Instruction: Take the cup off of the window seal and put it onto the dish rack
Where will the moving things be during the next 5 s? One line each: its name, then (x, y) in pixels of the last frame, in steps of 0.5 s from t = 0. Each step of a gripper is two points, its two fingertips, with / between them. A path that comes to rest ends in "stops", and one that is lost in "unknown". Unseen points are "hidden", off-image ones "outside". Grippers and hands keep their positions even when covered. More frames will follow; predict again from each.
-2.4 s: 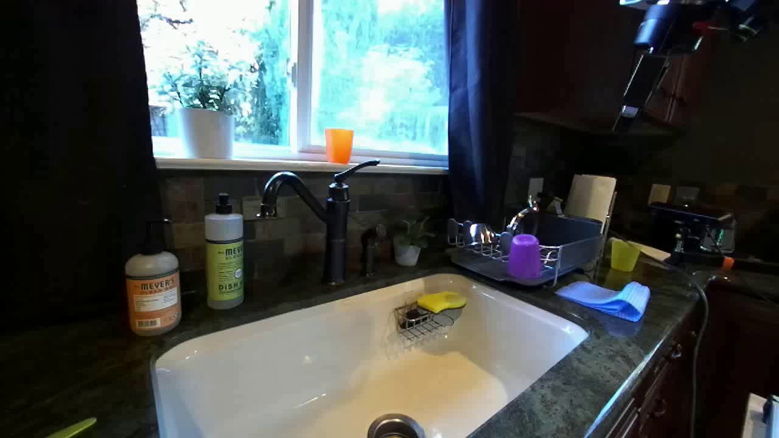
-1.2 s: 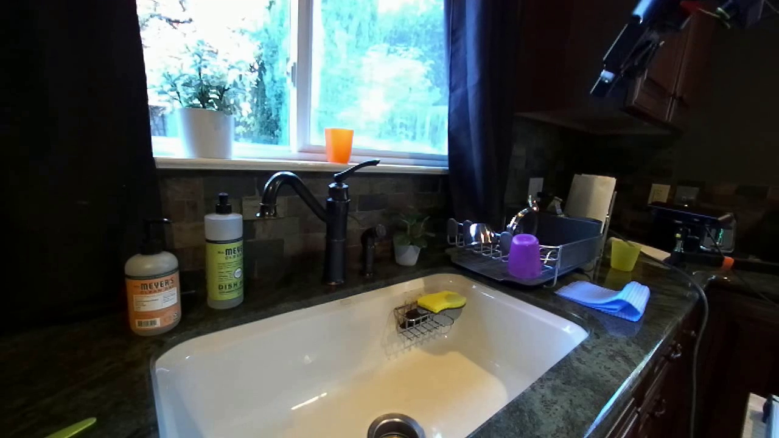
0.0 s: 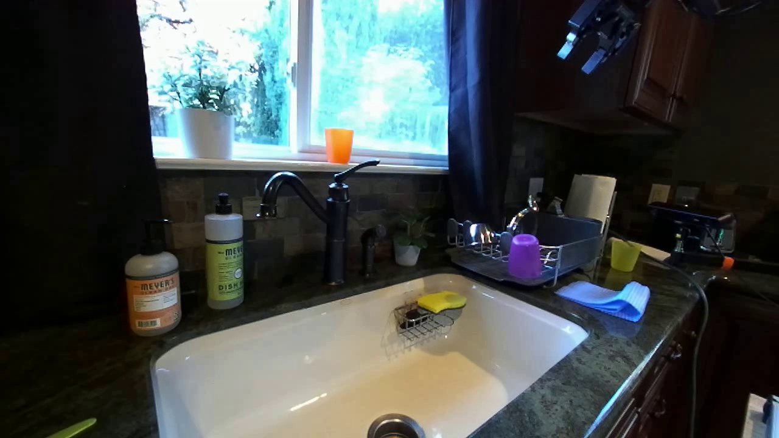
gripper: (584, 73)/(562, 61) (528, 84)/(501, 67) (496, 99)/(468, 85) (495, 95)/(466, 80) (453, 108)/(422, 94) (424, 125)/(393, 111) (407, 132)/(378, 117) (381, 135)/(353, 118) (368, 143)/(340, 127) (355, 148)/(342, 141) (360, 147)/(358, 146)

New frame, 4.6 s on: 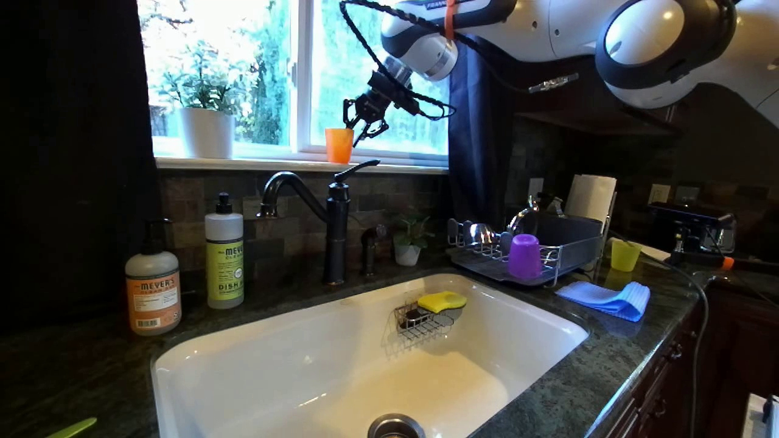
orange plastic cup: (340, 145) (349, 143) (364, 139) (396, 156) (430, 174) (447, 179) (505, 195) (531, 196) (558, 198) (555, 210) (541, 226)
gripper: (354, 148)/(345, 142) (363, 147)/(361, 146) (382, 141)/(380, 141) (410, 156)/(408, 155) (447, 177)/(446, 177) (461, 180)/(459, 180) (524, 191)/(522, 191) (574, 190)/(572, 189) (577, 190)/(576, 190) (564, 208)/(562, 208) (546, 223)/(545, 222)

